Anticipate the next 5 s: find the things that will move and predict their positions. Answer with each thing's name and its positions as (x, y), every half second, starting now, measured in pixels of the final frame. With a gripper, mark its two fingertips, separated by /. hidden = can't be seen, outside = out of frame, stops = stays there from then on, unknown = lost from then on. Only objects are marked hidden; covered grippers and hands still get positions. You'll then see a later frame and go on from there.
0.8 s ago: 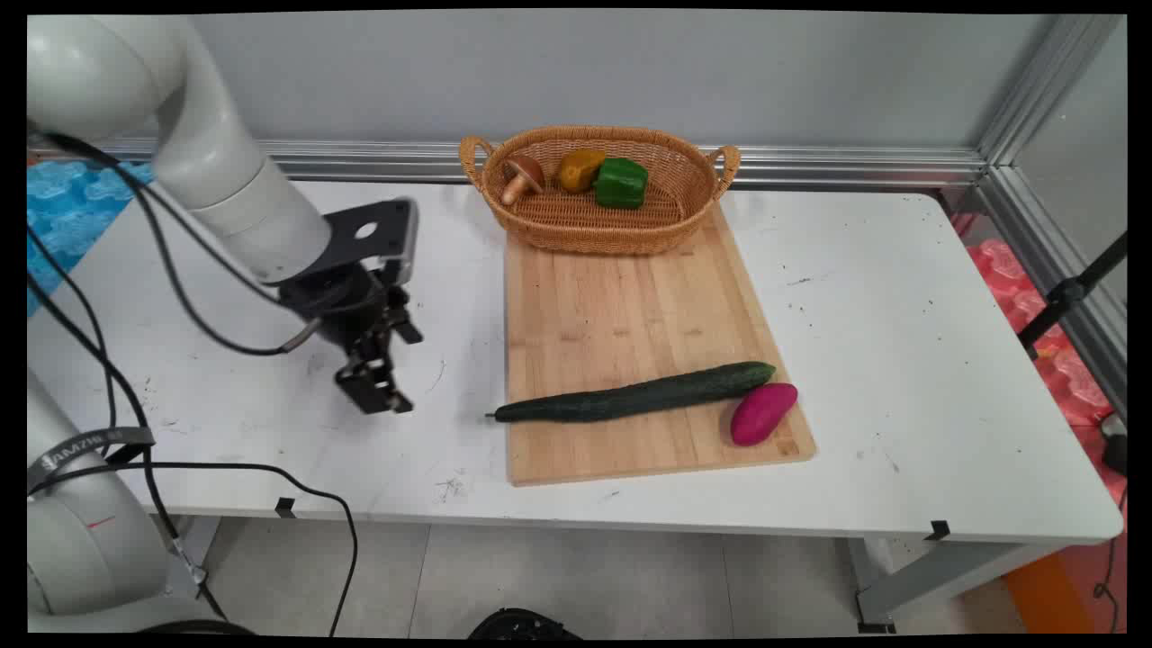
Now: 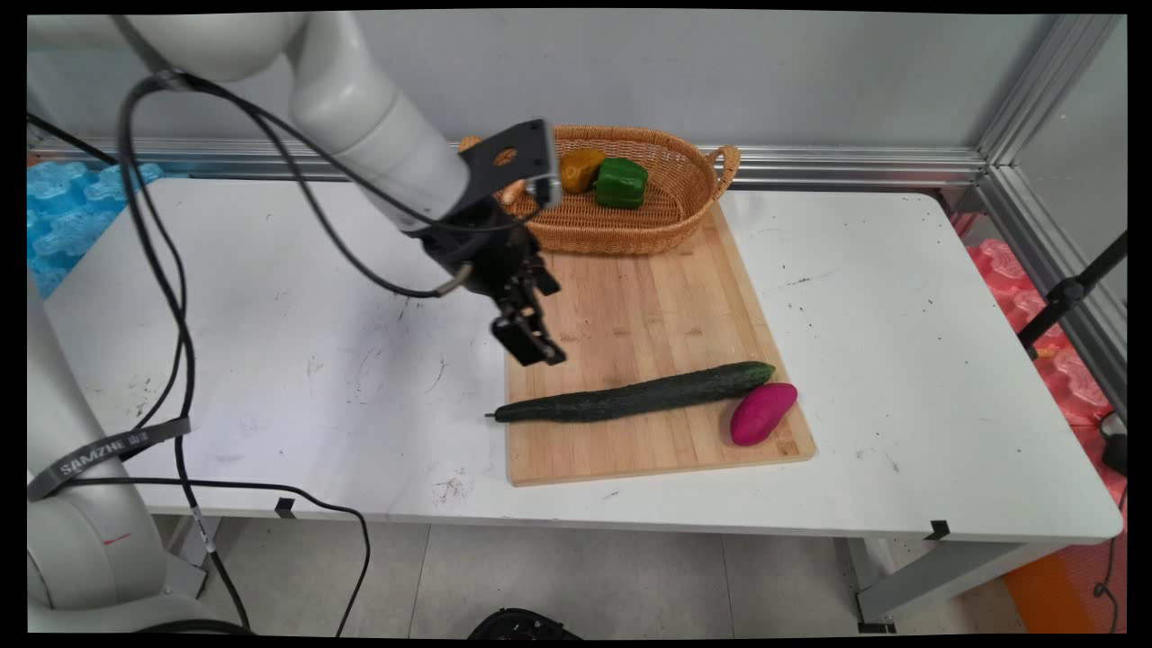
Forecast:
long dark green cucumber: (637, 396) (637, 396) (637, 396) (638, 395) (640, 392) (648, 369) (676, 300) (690, 221) (672, 175) (642, 172) (626, 184)
black robot gripper: (554, 358)/(553, 288) (593, 382)/(593, 312) (628, 404)/(627, 334) (650, 416)/(642, 352) (658, 409)/(648, 368) (669, 383)/(658, 350) (697, 314)/(686, 282) (708, 237)/(698, 205) (686, 190)/(680, 161) (650, 186)/(646, 157) (632, 199)/(629, 171)

